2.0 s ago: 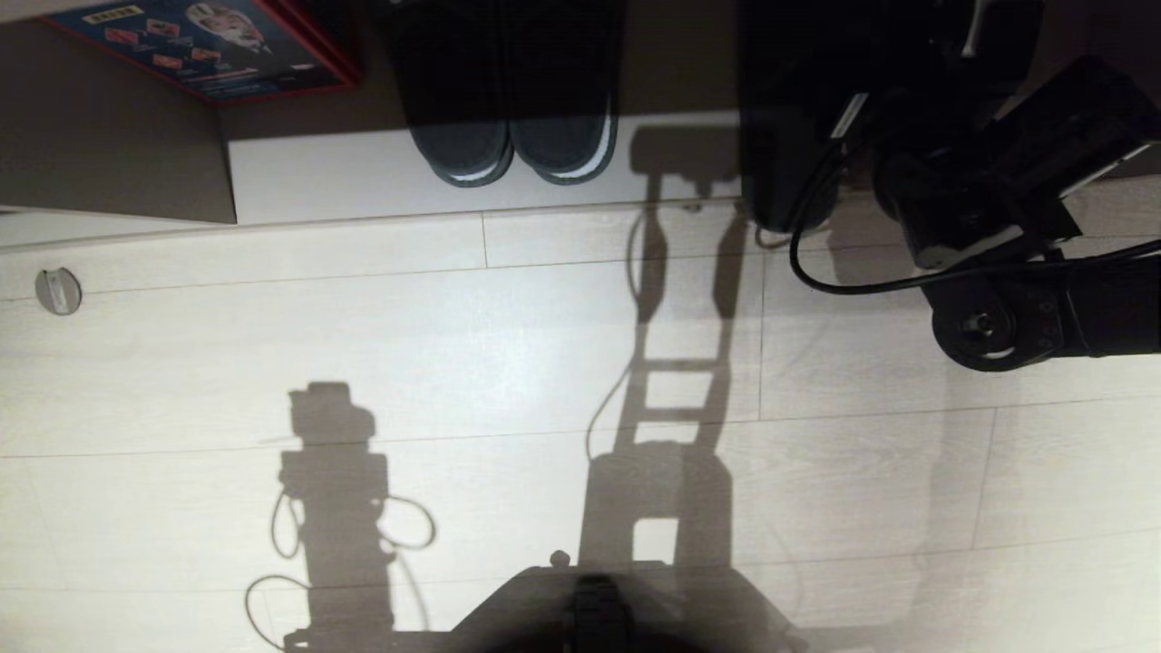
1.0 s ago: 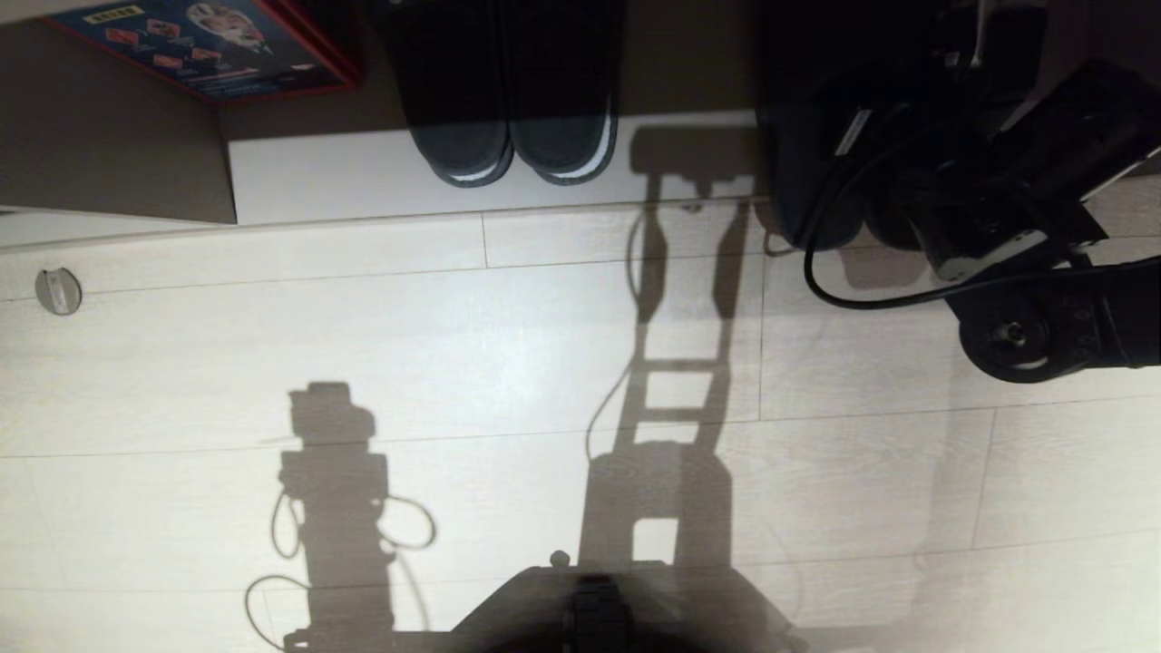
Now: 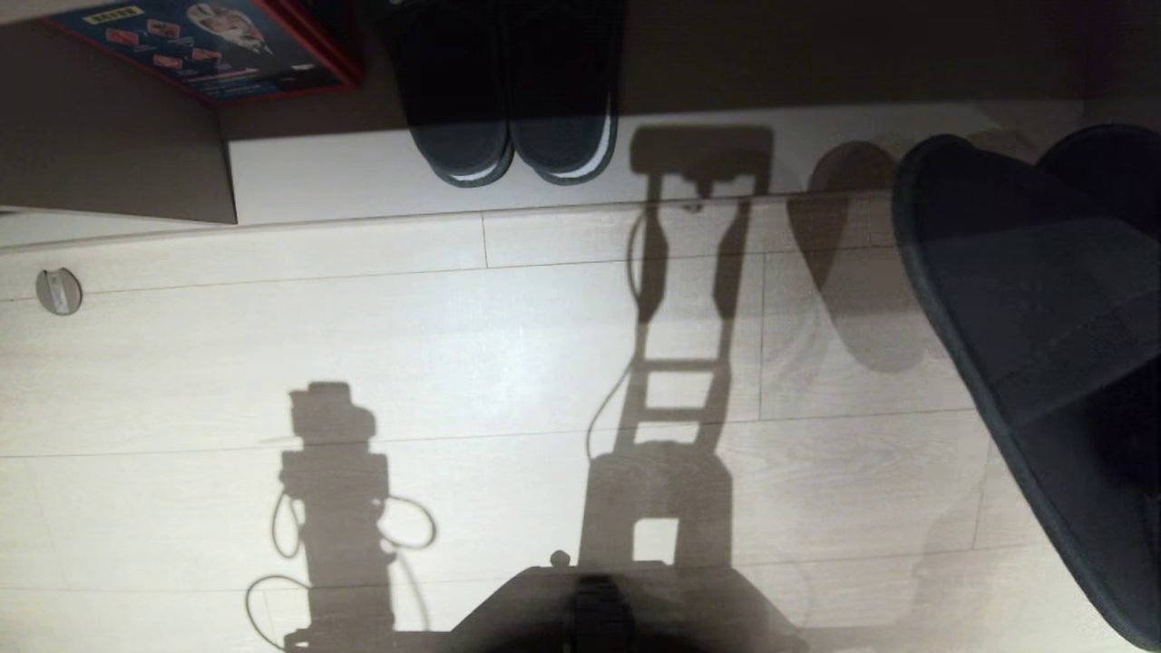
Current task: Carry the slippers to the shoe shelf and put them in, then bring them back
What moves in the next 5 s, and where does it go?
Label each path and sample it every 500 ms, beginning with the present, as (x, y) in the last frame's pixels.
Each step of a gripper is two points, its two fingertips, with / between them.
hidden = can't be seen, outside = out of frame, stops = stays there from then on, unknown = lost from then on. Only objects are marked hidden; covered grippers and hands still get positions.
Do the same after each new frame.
dark gray slipper: (1052, 392) (1121, 378) (1137, 517) (1094, 581) (1079, 602) stops
dark gray slipper: (1123, 236) hidden hidden (1150, 566) stops
robot's right gripper: (1064, 305)/(1068, 304) outside outside outside outside stops

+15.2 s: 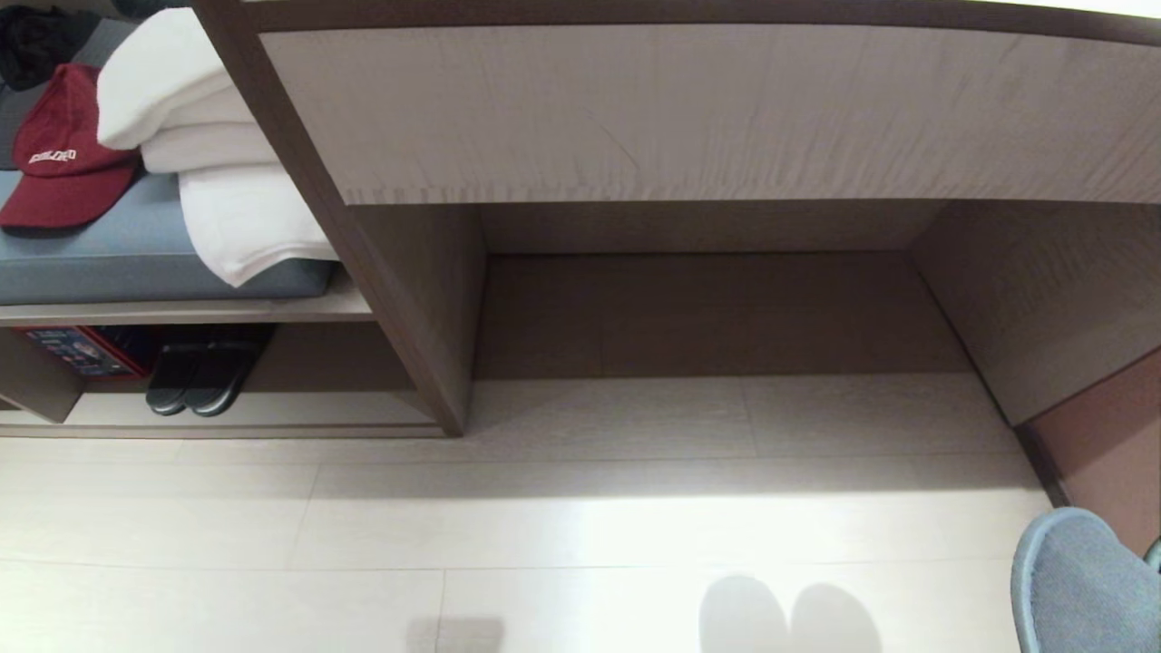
dark gray slipper: (1090, 602) (1090, 602) (1090, 602) (1090, 602) (1090, 602) (1091, 602) (1092, 600) (1092, 600) (1096, 596) (1079, 533) (1008, 370)
dark gray slipper: (1156, 559) (1156, 559) (1156, 559) (1156, 559) (1156, 558) (1156, 557) (1156, 557) (1156, 557) (1155, 540) (1144, 471) (1113, 348)
robot's right gripper: outside outside outside outside outside outside outside outside outside outside (1049, 327)/(1052, 327)

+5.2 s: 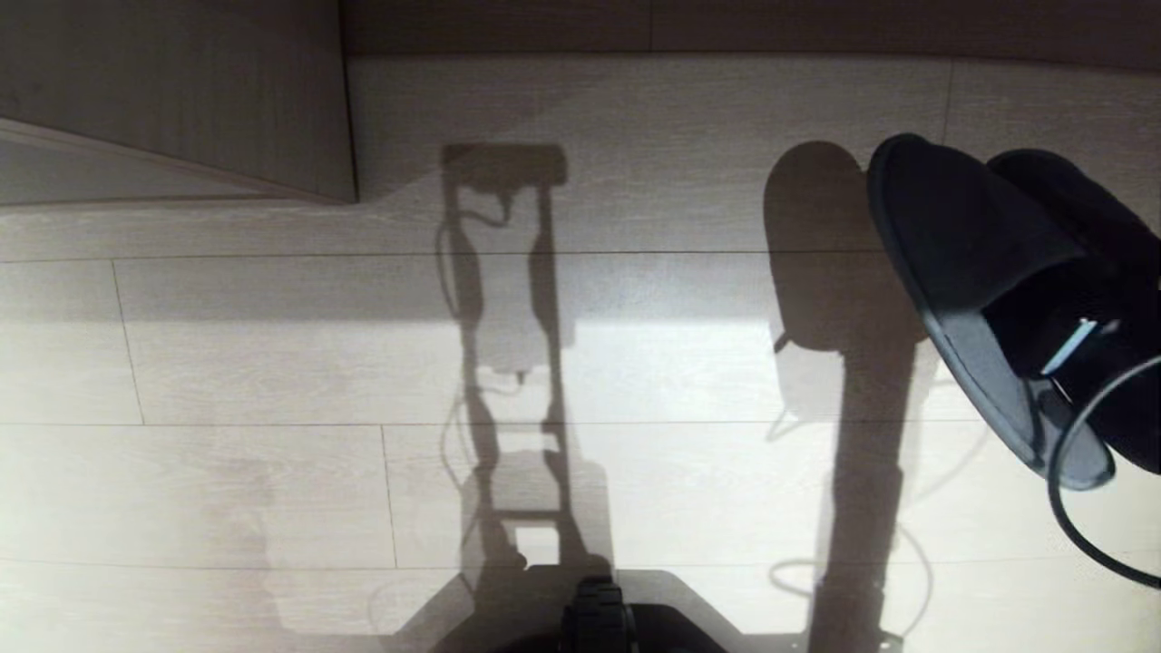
dark gray slipper: (980, 305) (888, 280) (813, 307) (792, 319) (794, 336) (805, 362) (802, 375) (795, 357) stops
dark gray slipper: (1101, 299) (1000, 281) (916, 301) (922, 302) (928, 300) (924, 295) stops
robot's right gripper: (999, 265)/(1003, 265) (903, 245)/(906, 244) (846, 292)/(855, 291) (821, 304)/(866, 299) (834, 296)/(906, 287) (838, 324)/(922, 311) (823, 360)/(904, 337) (828, 386)/(911, 352) (838, 408)/(925, 362) (742, 434)/(823, 375) (677, 422)/(760, 374)

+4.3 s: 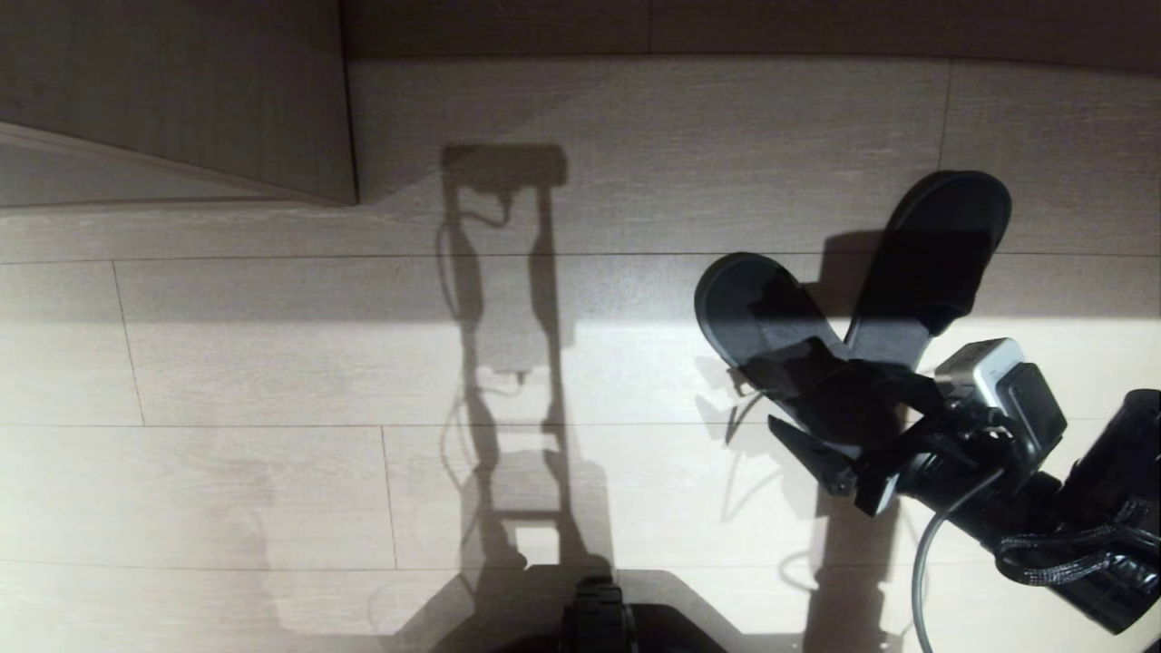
dark gray slipper: (795, 357) (795, 357) (795, 357) (805, 337) (819, 309) (833, 283) (845, 285) (855, 286) stops
dark gray slipper: (920, 292) (920, 292) (920, 292) (922, 291) (926, 289) (929, 287) (935, 290) (940, 292) (940, 292) (945, 293) (951, 294)
robot's right gripper: (776, 419)/(856, 362) (696, 440)/(776, 387) (656, 412)/(737, 370) (651, 338)/(733, 309) (665, 279)/(752, 260) (709, 241)/(800, 241) (720, 226)/(811, 238) (721, 225)/(822, 227) (761, 339)/(863, 318) (770, 328)/(873, 308) (744, 301)/(841, 288)

